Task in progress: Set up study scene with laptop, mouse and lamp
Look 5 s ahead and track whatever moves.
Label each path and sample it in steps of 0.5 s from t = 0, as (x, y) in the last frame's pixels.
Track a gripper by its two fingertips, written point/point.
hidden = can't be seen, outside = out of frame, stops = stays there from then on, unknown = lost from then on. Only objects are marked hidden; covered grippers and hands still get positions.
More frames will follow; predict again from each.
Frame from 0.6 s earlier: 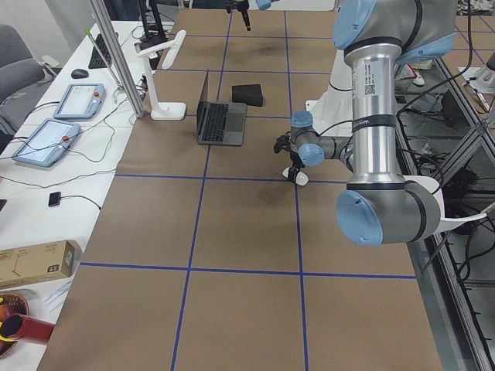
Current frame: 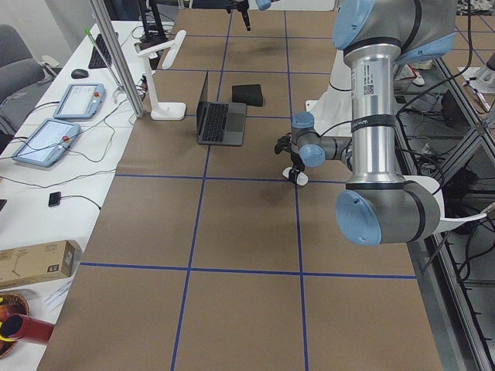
white computer mouse: (295, 176) (295, 171) (296, 166) (292, 150) (286, 131) (281, 114) (276, 101) (269, 89) (263, 81) (258, 79) (253, 78)
robot's left gripper: (294, 183)/(302, 171) (295, 182)/(300, 173) (295, 175)/(301, 166) (294, 161)/(299, 152) (287, 136)/(290, 127) (283, 120)/(285, 112) (280, 107)/(279, 98) (274, 95)/(272, 87) (266, 85)/(264, 77) (259, 82)/(256, 74) (257, 84)/(254, 76)

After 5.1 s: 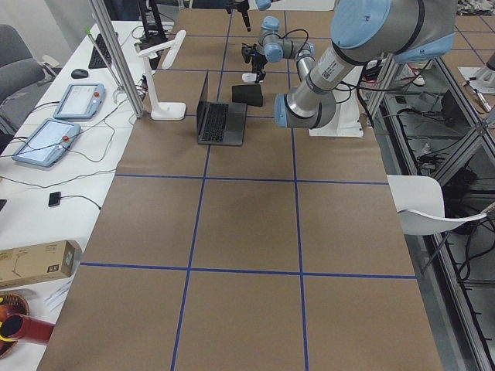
white computer mouse: (252, 77) (256, 84) (258, 88) stops
robot's left gripper: (256, 84)/(253, 76) (254, 84)/(250, 74) (255, 83)/(251, 73) (262, 90)/(260, 79) (262, 108)/(261, 96) (256, 134)/(258, 121) (244, 159)/(248, 145) (225, 194)/(231, 176) (210, 222)/(218, 202) (200, 272)/(211, 247) (206, 310)/(216, 281)
robot's right gripper: (249, 33)/(247, 26) (249, 33)/(247, 26) (249, 33)/(247, 26) (247, 30)/(245, 22) (244, 25)/(244, 17) (241, 19)/(242, 12) stops

